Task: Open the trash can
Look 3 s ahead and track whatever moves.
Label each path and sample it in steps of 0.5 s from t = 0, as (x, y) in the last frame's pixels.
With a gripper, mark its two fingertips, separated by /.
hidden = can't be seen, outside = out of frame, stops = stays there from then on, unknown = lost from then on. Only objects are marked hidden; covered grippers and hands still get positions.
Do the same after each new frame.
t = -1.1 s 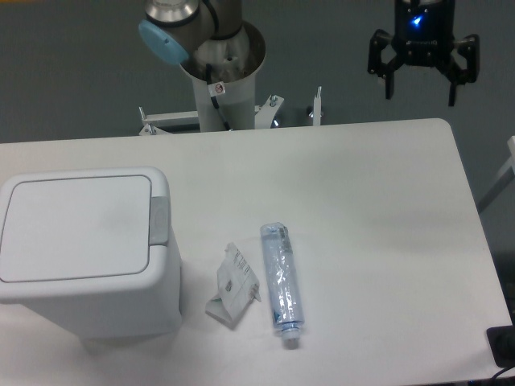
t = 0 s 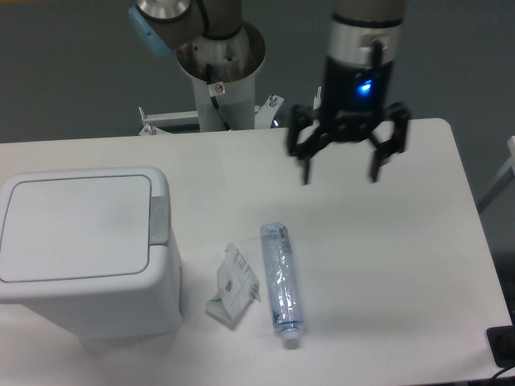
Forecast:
white trash can lid: (76, 228) (76, 228) (76, 228) (76, 228) (76, 228) (57, 225) (21, 219)
gripper: (381, 174)/(318, 178) (261, 223)/(199, 221) (234, 230)/(174, 229) (227, 230)/(168, 229) (227, 231)/(168, 229) (227, 233)/(168, 231) (229, 237)/(169, 235)

